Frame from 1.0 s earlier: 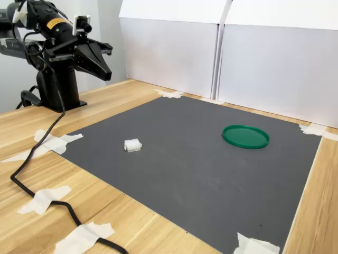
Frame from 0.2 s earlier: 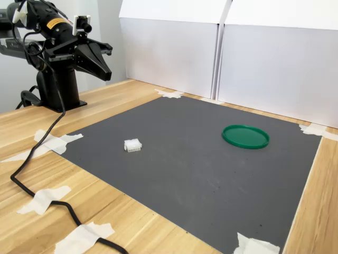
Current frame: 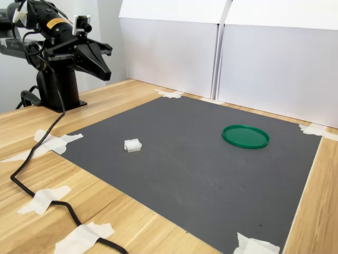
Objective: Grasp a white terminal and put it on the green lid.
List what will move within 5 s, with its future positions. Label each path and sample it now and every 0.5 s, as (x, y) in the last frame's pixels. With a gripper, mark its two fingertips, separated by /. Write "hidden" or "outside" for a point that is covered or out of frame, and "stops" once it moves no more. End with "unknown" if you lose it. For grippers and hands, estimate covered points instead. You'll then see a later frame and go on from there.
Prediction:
gripper: (107, 78)/(107, 78) (111, 83)/(111, 83) (122, 56)/(122, 56) (119, 61)/(119, 61) (121, 83)/(120, 84) (119, 89)/(115, 99) (117, 74)/(112, 85) (120, 96)/(114, 111) (119, 115)/(117, 129) (129, 119)/(129, 134) (128, 128)/(127, 145)

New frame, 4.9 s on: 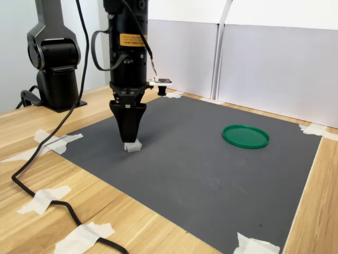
white terminal connector: (133, 146) (133, 146) (133, 146) (134, 146) hidden hidden hidden hidden (239, 135) stops
gripper: (129, 125)/(129, 141) (127, 134)/(124, 153) (128, 139)/(126, 156) (128, 143)/(127, 152) (149, 107)/(150, 113) (203, 88)/(208, 92) (236, 98)/(244, 103) (236, 110)/(244, 115) (229, 105)/(248, 119) (236, 77)/(251, 80) (203, 29)/(203, 29)

